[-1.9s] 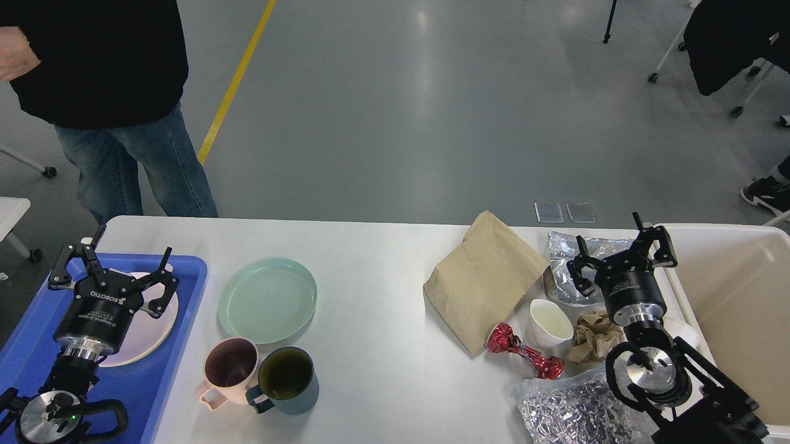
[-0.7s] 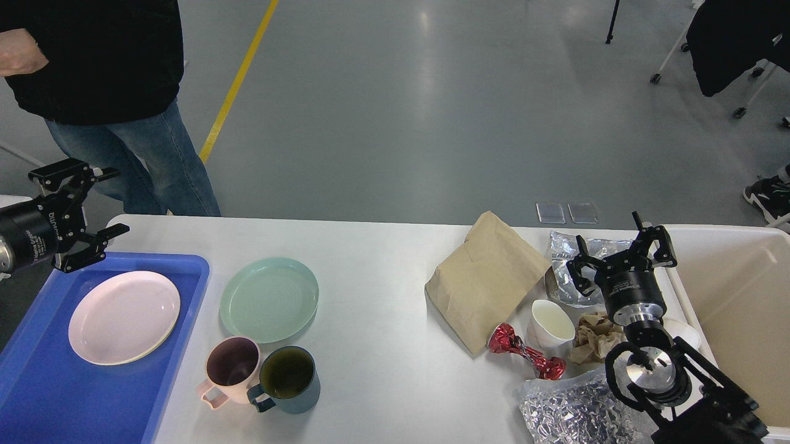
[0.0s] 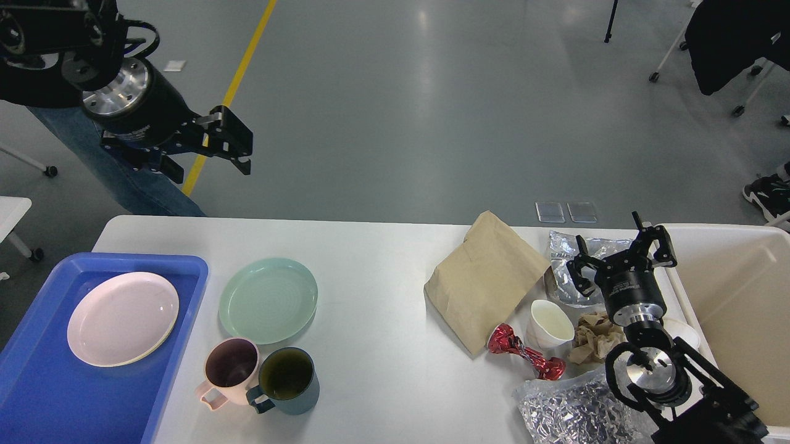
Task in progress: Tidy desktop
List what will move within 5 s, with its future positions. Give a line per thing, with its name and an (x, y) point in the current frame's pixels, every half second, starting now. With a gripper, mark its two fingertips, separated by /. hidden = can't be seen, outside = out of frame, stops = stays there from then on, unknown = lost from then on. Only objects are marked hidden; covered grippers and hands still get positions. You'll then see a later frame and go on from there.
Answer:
pink mug: (230, 372) (230, 372) (230, 372) (230, 372) (230, 372) (230, 372) (230, 372) (227, 375) (218, 364) (180, 320) (162, 289)
robot's left gripper: (254, 172)/(191, 178) (259, 240)/(179, 235) (245, 244)/(169, 247) (220, 311)/(159, 319) (225, 357)/(171, 361) (224, 369)/(180, 372) (228, 373)/(195, 377) (217, 383)/(215, 383) (204, 373)/(204, 373) (157, 324)/(157, 324) (143, 296)/(143, 296)

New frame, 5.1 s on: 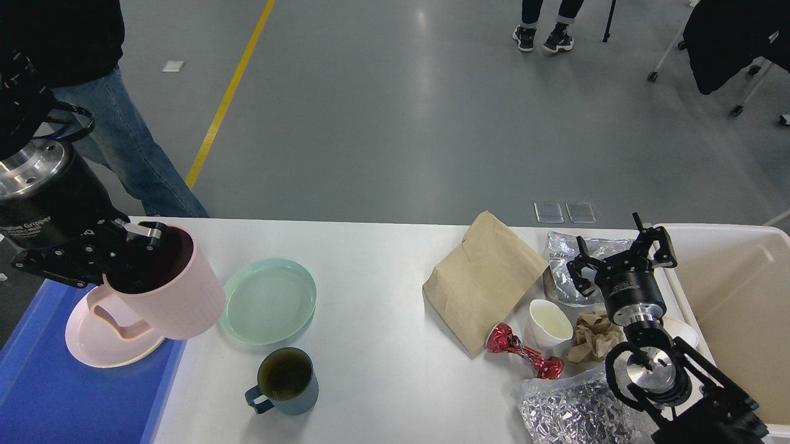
pink mug: (160, 285) (34, 309) (9, 358) (9, 376) (8, 389) (13, 397) stops
robot's left gripper: (129, 290)/(129, 290) (2, 330)/(2, 330) outside outside outside (15, 394)/outside outside (75, 281)/(4, 297) (200, 237)/(129, 242) (290, 237)/(219, 243) (291, 293)/(230, 299)

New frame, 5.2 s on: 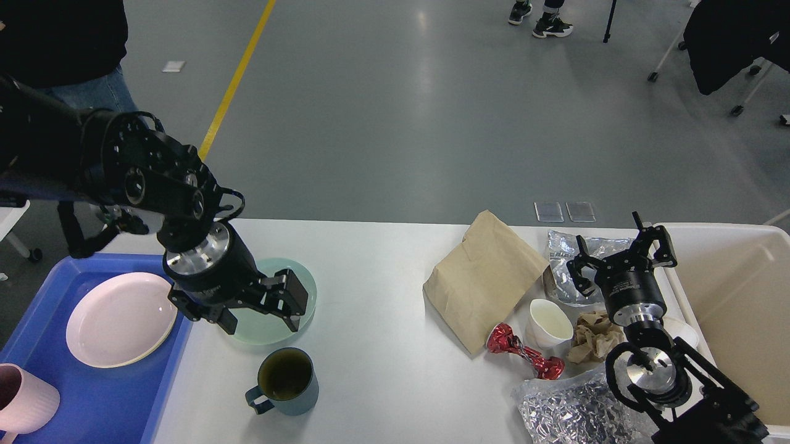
dark teal mug: (286, 381) (286, 381) (286, 381) (285, 380) (279, 373) (252, 341) (225, 309) (186, 303) (115, 324) (74, 374) (80, 384)
robot's left gripper: (295, 329)/(238, 331) (272, 363)/(221, 356) (285, 375)/(238, 371) (273, 374)/(258, 373) (263, 379)/(263, 379) (251, 362)/(251, 362) (210, 314)/(210, 314) (163, 283)/(163, 283) (79, 332)/(79, 332) (45, 385)/(45, 385) (57, 395)/(57, 395)

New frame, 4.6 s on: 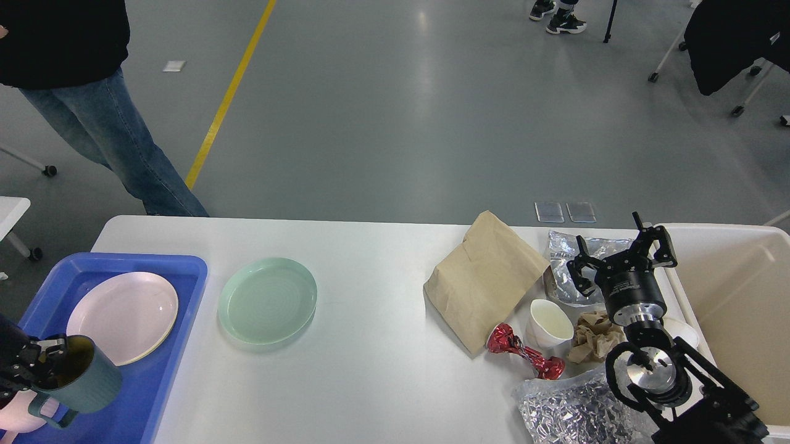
dark teal mug: (78, 377) (81, 385) (85, 394) (89, 396) stops
robot's left gripper: (51, 391)/(51, 391) (54, 401)/(54, 401) (76, 396)/(26, 422) (87, 383)/(27, 418) (39, 332)/outside (172, 228)/(101, 235) (222, 222)/(146, 221) (236, 255)/(165, 261) (240, 242)/(185, 266) (242, 288)/(204, 328) (249, 316)/(226, 356)

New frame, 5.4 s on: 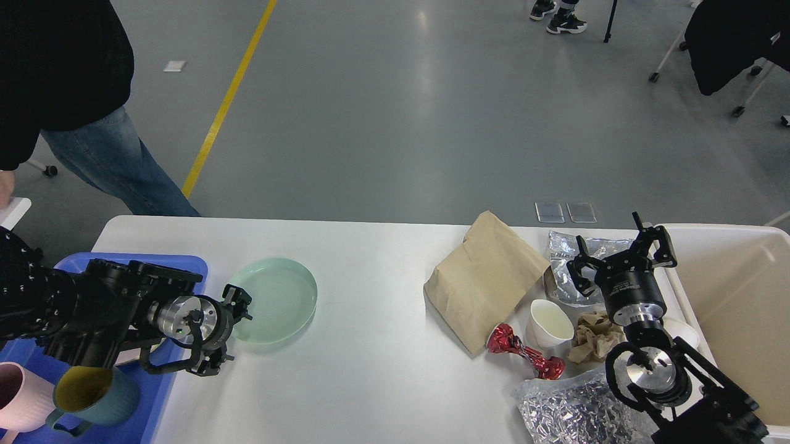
light green plate: (268, 301) (268, 301) (269, 301) (273, 296) (276, 268) (260, 231) (196, 232) (122, 269) (101, 304) (105, 310) (111, 308)
robot's left gripper: (248, 323)/(233, 354) (250, 328)/(242, 346) (252, 341)/(251, 344) (256, 342)/(256, 342) (242, 304)/(242, 304) (204, 252)/(204, 252) (139, 262)/(139, 262) (78, 319)/(77, 320) (51, 349)/(50, 350) (69, 341)/(61, 349) (85, 324)/(47, 361)

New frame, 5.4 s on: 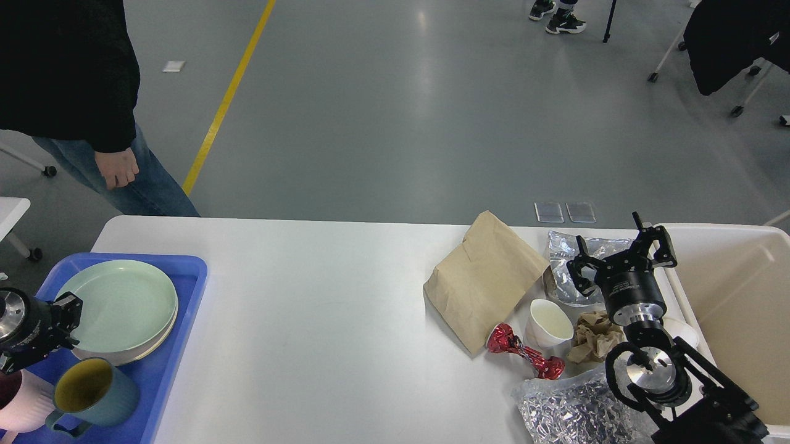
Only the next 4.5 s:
light green plate: (116, 306) (100, 300) (101, 300) (98, 299) (91, 296) (90, 292) (89, 288) (93, 283) (100, 283) (114, 305)
robot's left gripper: (78, 341)/(67, 352) (73, 319)/(34, 358) (72, 321)/(38, 358) (63, 331)/(48, 348) (66, 317)/(31, 358) (52, 306)/(15, 352) (52, 305)/(13, 352) (66, 295)/(29, 342) (79, 292)/(43, 339) (75, 298)/(40, 346)

